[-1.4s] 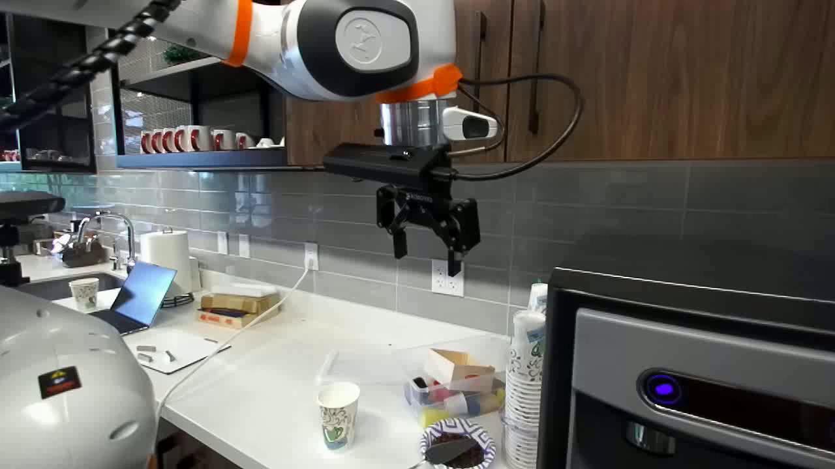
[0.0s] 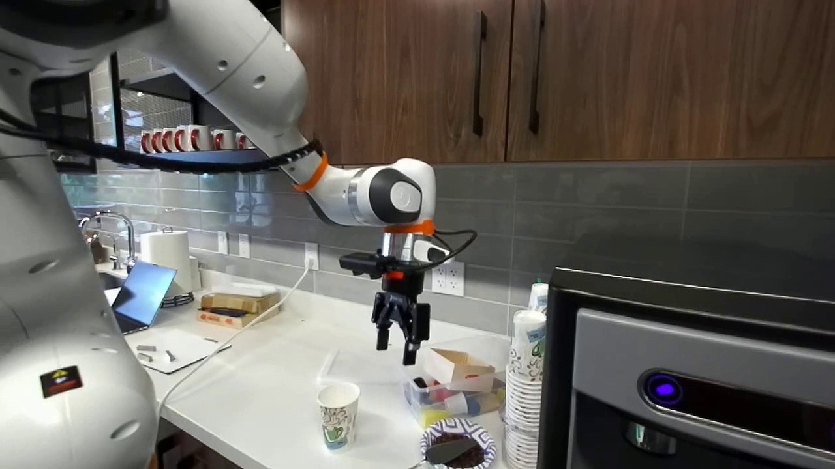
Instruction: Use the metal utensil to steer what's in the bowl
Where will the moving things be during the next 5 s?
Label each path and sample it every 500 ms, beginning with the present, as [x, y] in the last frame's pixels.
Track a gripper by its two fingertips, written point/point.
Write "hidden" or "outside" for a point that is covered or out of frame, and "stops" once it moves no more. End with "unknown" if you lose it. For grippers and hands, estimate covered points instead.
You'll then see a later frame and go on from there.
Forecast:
gripper: [410, 364]/[384, 351] [401, 416]/[384, 401] [416, 457]/[400, 444] outside/[393, 467] outside outside outside outside outside outside outside

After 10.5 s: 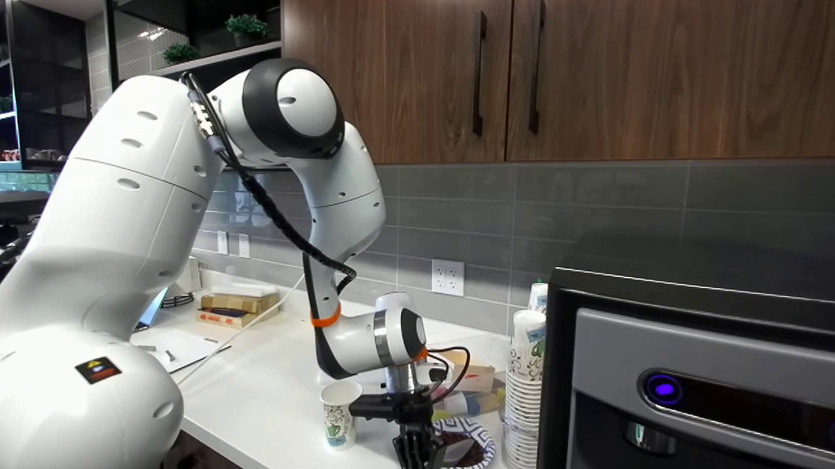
gripper: outside outside outside outside outside outside outside outside outside outside [420, 467]/[418, 467]

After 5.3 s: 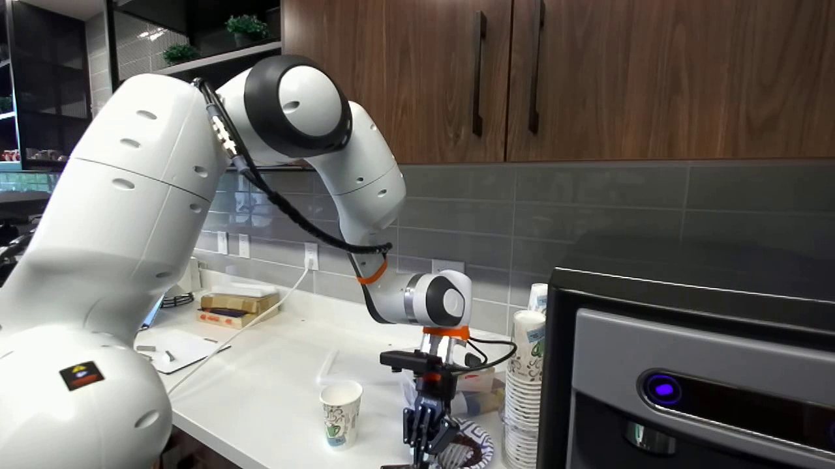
metal spatula: [429, 462] [432, 454] [436, 447] [442, 446] [441, 446] [441, 451] stops
gripper: outside [427, 464]/[425, 463] [433, 455]/[431, 454] [437, 454]/[435, 453] [439, 454]/[436, 453] [449, 446]/[428, 437] [432, 455]/[404, 441] outside/[392, 458] outside outside/[406, 466] outside

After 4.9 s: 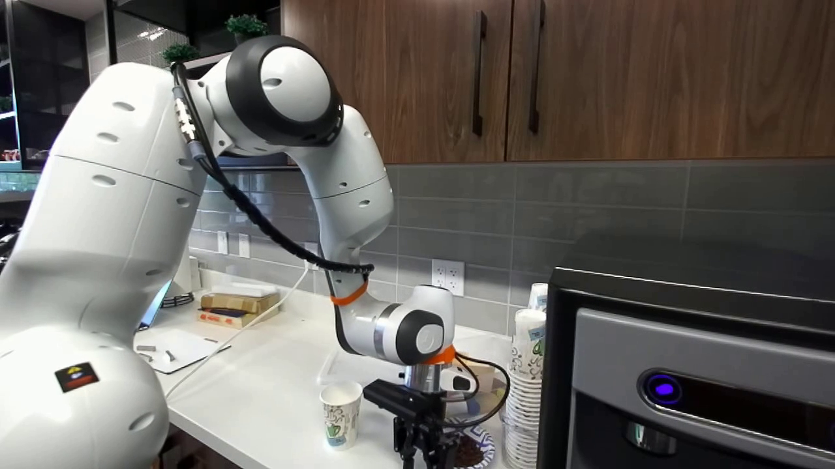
metal spatula: [436, 455] [434, 454] [431, 453] [430, 451] [434, 439] [438, 426] [427, 419] [426, 421] [443, 427] [457, 428] [452, 426]
gripper: outside outside outside outside/[419, 468] [416, 443]/[414, 441] [428, 428]/[426, 426] [410, 415]/[408, 414] [410, 416]/[408, 415] [425, 422]/[424, 420] [444, 424]/[443, 422] [436, 416]/[435, 414]

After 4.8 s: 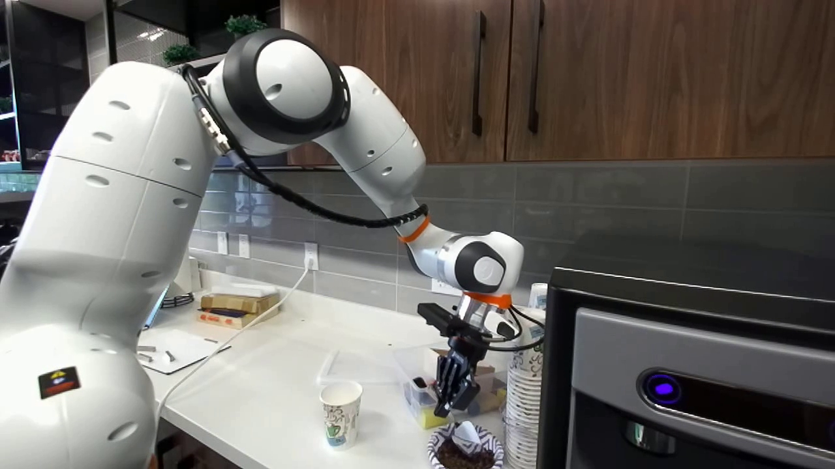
metal spatula: [458, 427] [443, 424] [435, 435] [456, 443] [468, 436] [452, 436] [435, 435] [426, 433] [449, 432] [458, 435] [457, 451]
patterned paper bowl with dark contents: [466, 452] [465, 452] [465, 454] [473, 464] [498, 468] [485, 464] [472, 460] [464, 458] [477, 462] [484, 464] [485, 464]
gripper: [442, 419]/[441, 418] [428, 412]/[426, 410] [410, 421]/[409, 419] [437, 434]/[436, 432] [446, 428]/[445, 427] [412, 419]/[411, 417] [385, 416]/[384, 414] [396, 417]/[395, 416] [432, 425]/[431, 423] [428, 417]/[428, 416] [427, 441]/[423, 433]

